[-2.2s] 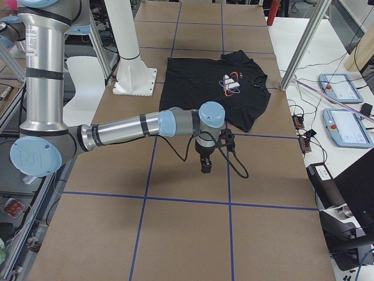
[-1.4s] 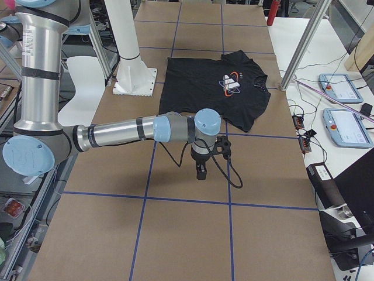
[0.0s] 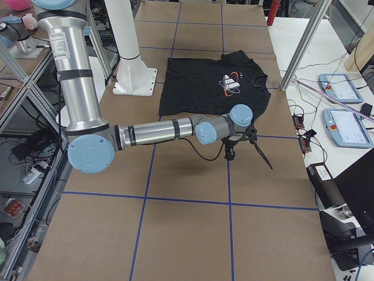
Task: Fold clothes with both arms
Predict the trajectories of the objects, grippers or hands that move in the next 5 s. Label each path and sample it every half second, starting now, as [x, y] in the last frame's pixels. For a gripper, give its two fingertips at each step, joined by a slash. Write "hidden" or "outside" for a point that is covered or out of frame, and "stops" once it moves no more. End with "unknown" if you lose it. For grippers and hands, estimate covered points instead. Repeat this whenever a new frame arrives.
robot's right gripper: [223, 140]/[227, 157] [247, 119]/[249, 133] [254, 118]/[257, 130] [251, 124]/[254, 132] [249, 127]/[251, 134] [247, 128]/[249, 134] [246, 130]/[247, 133] [247, 127]/[247, 127] [241, 104]/[241, 104] [240, 93]/[240, 93] [241, 91]/[241, 92]

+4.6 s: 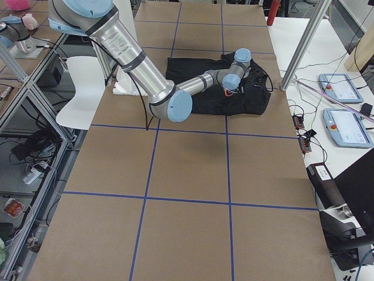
robot's left gripper: outside/[215, 5] [220, 0]/[216, 5] [225, 9]/[221, 14] [234, 31]/[231, 34] [241, 42]/[238, 45] [242, 48]/[241, 50] [242, 50]/[241, 52] [241, 51]/[240, 53] [241, 52]/[240, 52] [242, 51]/[242, 51] [238, 58]/[238, 58]
robot's right gripper: [241, 92]/[241, 93] [241, 91]/[241, 92] [238, 79]/[239, 89] [229, 83]/[229, 96] [223, 90]/[223, 103] [223, 91]/[222, 104] [223, 92]/[222, 105] [222, 92]/[222, 105] [223, 92]/[222, 105] stops

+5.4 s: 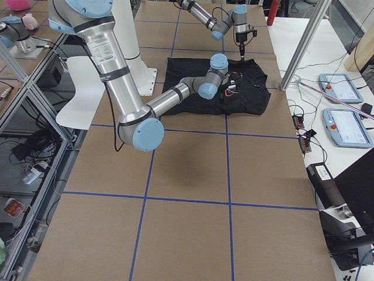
robot's left gripper: [242, 62]/[242, 62] [245, 65]/[245, 65] [240, 61]/[240, 62] [221, 50]/[221, 50] [210, 45]/[210, 44] [209, 45]/[209, 44] [209, 44]/[209, 43] [209, 43]/[209, 42] [208, 43]/[208, 42] [194, 46]/[196, 45] [180, 54]/[183, 56]
robot's right gripper: [223, 90]/[223, 103] [223, 91]/[223, 104] [222, 91]/[220, 104] [208, 96]/[201, 108] [184, 104]/[176, 114] [170, 107]/[162, 117] [167, 108]/[160, 117] [166, 110]/[161, 117] [163, 111]/[163, 111] [162, 109]/[161, 109] [161, 107]/[161, 108]

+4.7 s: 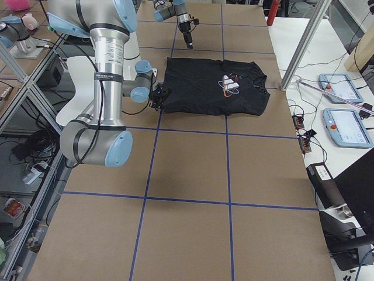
black T-shirt: [214, 87] [214, 87] [214, 87] [214, 87] [214, 87] [210, 86] [206, 84] [210, 84] [218, 84] [225, 84] [227, 85]
robot's left gripper: [189, 49]/[191, 50] [174, 56]/[177, 59] [168, 57]/[170, 60] [167, 57]/[169, 60] [167, 59]/[168, 61] [168, 58]/[168, 58] [166, 47]/[166, 47] [170, 36]/[170, 36] [202, 41]/[202, 41] [224, 42]/[224, 42] [235, 44]/[235, 44]
robot's right gripper: [161, 108]/[161, 108] [161, 107]/[161, 108] [161, 107]/[161, 107] [161, 107]/[161, 107] [161, 107]/[161, 107] [161, 107]/[161, 107] [157, 102]/[157, 102] [162, 92]/[162, 93] [194, 88]/[193, 88] [219, 96]/[219, 96] [233, 100]/[233, 101]

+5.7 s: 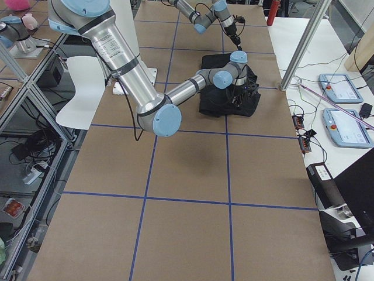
black T-shirt: [229, 87] [229, 88] [228, 88] [228, 88] [228, 88] [228, 89] [227, 89] [220, 91] [201, 95] [183, 99] [176, 101]
robot's left gripper: [239, 50]/[239, 50] [241, 50]/[243, 51] [241, 48]/[243, 49] [240, 46]/[242, 48] [239, 46]/[242, 47] [239, 46]/[242, 47] [240, 46]/[242, 47] [239, 46]/[241, 46] [232, 45]/[234, 45] [227, 45]/[229, 44] [214, 49]/[216, 49]
robot's right gripper: [239, 108]/[238, 109] [246, 102]/[242, 105] [237, 99]/[230, 105] [215, 102]/[209, 109] [209, 105]/[202, 112] [207, 106]/[200, 112] [203, 108]/[203, 109] [195, 109]/[194, 109] [158, 102]/[158, 102] [134, 94]/[134, 95] [151, 92]/[140, 96]

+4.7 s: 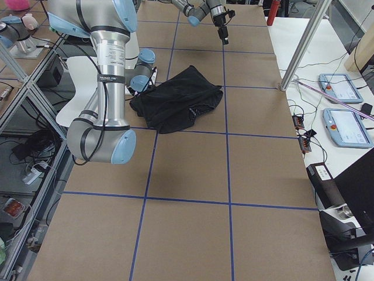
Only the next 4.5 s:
black T-shirt: [176, 101] [176, 101] [176, 101] [176, 101] [176, 101] [183, 99] [193, 96] [202, 93] [210, 91] [217, 88]
robot's left gripper: [224, 46]/[226, 45] [205, 53]/[207, 54] [189, 62]/[191, 65] [187, 66]/[188, 69] [189, 67]/[191, 69] [192, 69]/[192, 69] [212, 63]/[212, 64] [246, 65]/[246, 65] [256, 62]/[257, 64] [236, 51]/[238, 54]
robot's right gripper: [138, 93]/[133, 95] [162, 92]/[149, 97] [187, 91]/[174, 98] [194, 93]/[181, 100] [194, 94]/[181, 101] [193, 96]/[181, 103] [193, 96]/[181, 103] [194, 95]/[182, 102] [199, 89]/[187, 97] [192, 77]/[182, 86]

